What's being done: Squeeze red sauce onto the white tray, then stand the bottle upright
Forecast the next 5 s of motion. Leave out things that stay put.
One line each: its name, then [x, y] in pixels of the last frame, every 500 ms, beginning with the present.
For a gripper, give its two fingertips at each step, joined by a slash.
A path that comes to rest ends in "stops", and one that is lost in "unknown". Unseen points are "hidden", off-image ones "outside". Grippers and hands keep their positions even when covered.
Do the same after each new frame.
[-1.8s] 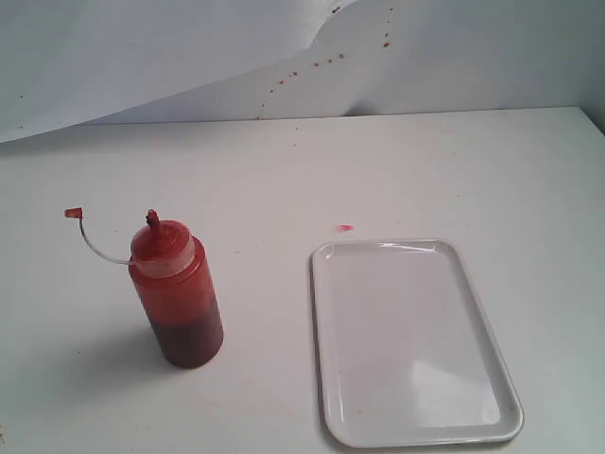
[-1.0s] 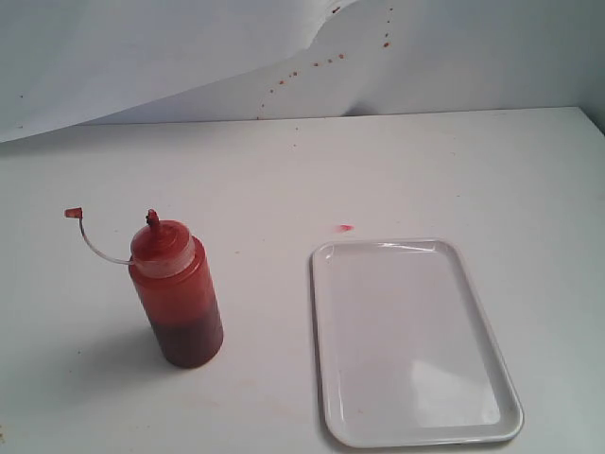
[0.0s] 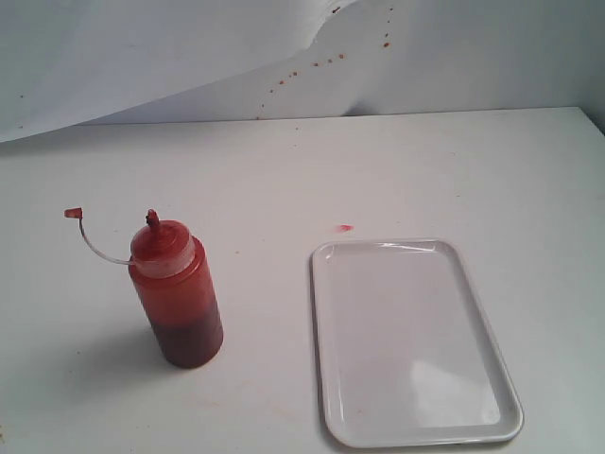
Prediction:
red sauce squeeze bottle: [176, 295] [176, 295] [176, 295] [176, 295] [176, 295] [176, 295] [174, 288] [175, 277] [174, 262] [178, 261] [128, 153]
robot's left gripper: outside outside [18, 252]/[102, 282] [93, 297]/[159, 352] [124, 318]/[181, 376] [166, 310]/[211, 365] [179, 279]/[222, 332] [191, 272]/[231, 319] [192, 275]/[226, 312] [196, 276]/[223, 311] [140, 163]/[179, 211]

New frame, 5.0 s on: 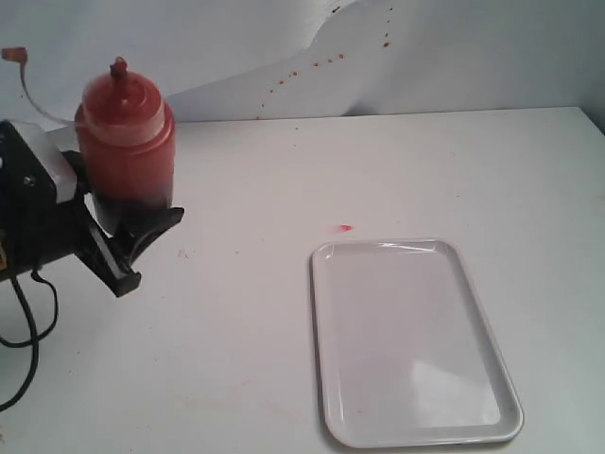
red sauce squeeze bottle: [128, 153] [197, 165] [245, 168] [279, 181] [309, 196] [335, 210] [345, 218] [356, 226] [360, 229] [362, 230] [355, 226]
robot's left gripper: [140, 163]/[179, 211] [155, 132]/[178, 204] [187, 97]/[189, 176] [260, 88]/[239, 159] [317, 148]/[275, 198] [323, 147]/[276, 194] [347, 162]/[296, 207] stops
robot's right gripper: outside outside outside outside outside outside outside outside [548, 182]/[548, 182] [470, 171]/[470, 171] [421, 220]/[435, 160]

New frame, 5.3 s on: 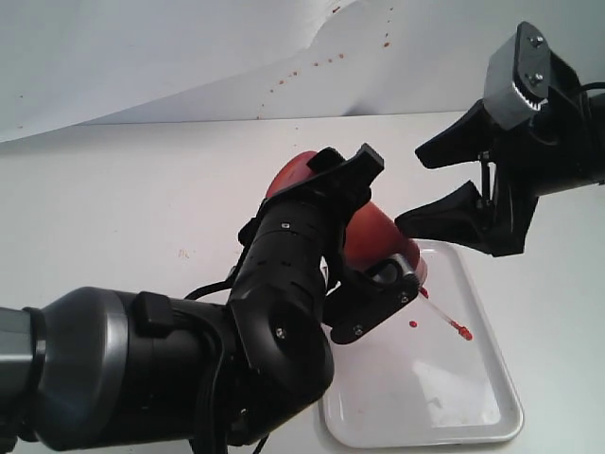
robot's right gripper: [396, 230]/[415, 165] [366, 266]/[381, 216] [348, 278]/[364, 221] [351, 273]/[364, 225] [351, 276]/[363, 227] [351, 279]/[364, 225] [349, 283]/[365, 220] [352, 275]/[363, 228] [352, 276]/[363, 229] [352, 276]/[363, 229] [346, 280]/[364, 219]

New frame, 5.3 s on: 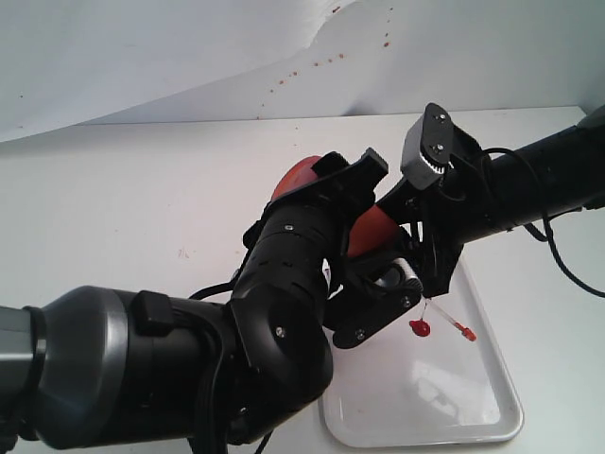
red sauce squeeze bottle: [354, 226] [351, 224] [349, 222] [346, 219] [346, 219] [346, 218] [366, 202] [386, 187] [401, 171] [401, 154] [420, 139]
robot's left gripper: [344, 162]/[296, 207] [344, 162]/[296, 207] [344, 162]/[296, 207] [337, 155]/[289, 201] [336, 155]/[289, 201] [336, 154]/[289, 201] [306, 137]/[265, 188] [294, 134]/[285, 197] [324, 128]/[334, 194] [319, 152]/[351, 208] [350, 139]/[389, 190]
robot's right gripper: [349, 271]/[362, 226] [349, 271]/[362, 226] [349, 281]/[369, 216] [355, 280]/[375, 213] [388, 288]/[405, 213] [386, 277]/[410, 210] [406, 217]/[411, 209] [452, 165]/[452, 165] [541, 114]/[541, 114] [559, 115]/[559, 115] [509, 111]/[509, 111]

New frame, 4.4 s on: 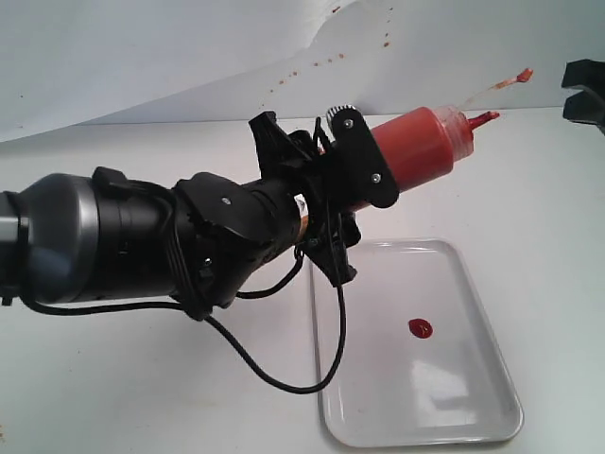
red sauce squeeze bottle: [397, 157] [416, 142] [423, 123] [363, 104] [244, 122] [185, 165] [183, 206] [185, 216] stops
robot's left gripper: [316, 151]/[347, 208] [347, 137]/[386, 188] [345, 144]/[381, 194] [327, 125]/[365, 163] [213, 150]/[255, 175] [164, 198]/[206, 220] [164, 233]/[203, 256] [167, 235]/[205, 259] [167, 235]/[205, 259] [167, 235]/[206, 260] [172, 237]/[209, 263]
robot's right gripper: [564, 111]/[564, 111] [524, 124]/[524, 124] [490, 96]/[490, 96] [488, 95]/[488, 95] [488, 95]/[488, 95] [487, 95]/[487, 95] [476, 98]/[476, 98] [348, 160]/[366, 163] [234, 141]/[283, 146] [187, 157]/[237, 160] [162, 171]/[216, 170]

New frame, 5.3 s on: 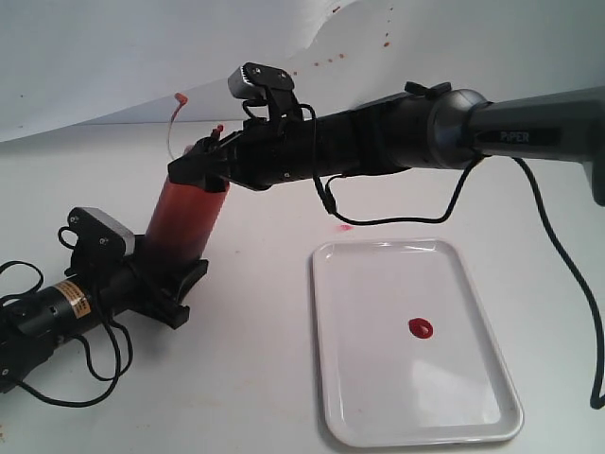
red sauce squeeze bottle: [184, 218] [176, 219] [171, 219] [165, 223] [154, 230] stops
robot's left gripper: [171, 236]/[208, 262] [162, 224]/[209, 253] [155, 224]/[205, 252] [149, 225]/[201, 252] [142, 237]/[195, 263] [127, 236]/[183, 265] [107, 237]/[168, 269] [79, 180]/[80, 181] outside outside outside
robot's right gripper: [168, 173]/[211, 170] [157, 186]/[198, 170] [146, 187]/[189, 164] [142, 190]/[185, 165] [120, 211]/[176, 171] [119, 203]/[176, 165] [122, 177]/[184, 139] [199, 165]/[223, 152] [379, 175]/[379, 175] [555, 264]/[555, 264] outside

